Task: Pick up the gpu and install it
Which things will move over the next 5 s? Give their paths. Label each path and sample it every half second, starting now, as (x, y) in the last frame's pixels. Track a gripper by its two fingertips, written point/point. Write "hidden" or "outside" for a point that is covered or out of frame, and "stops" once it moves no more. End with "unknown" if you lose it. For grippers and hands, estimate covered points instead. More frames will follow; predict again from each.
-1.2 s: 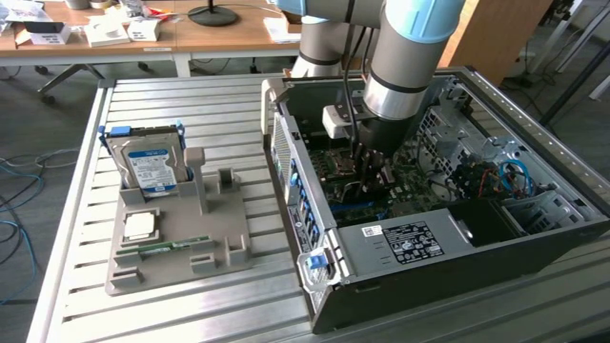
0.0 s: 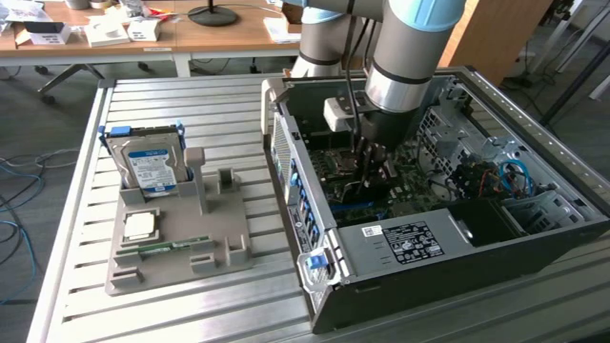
gripper: (358, 180)/(363, 191) (360, 175)/(365, 186) (362, 170)/(367, 180) (364, 162)/(370, 173) (366, 155)/(372, 166) (368, 149)/(374, 160) (370, 144)/(376, 155) (372, 140)/(378, 151) stops

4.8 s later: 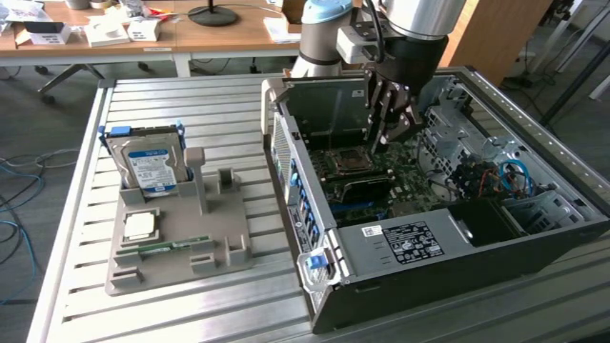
gripper: (372, 139)/(378, 150) (373, 141)/(377, 148) (375, 144)/(375, 144) (375, 145)/(375, 145) (373, 149)/(374, 149) (372, 153)/(372, 153) (371, 157)/(371, 157) (369, 161)/(369, 161) (368, 164)/(368, 164) stops

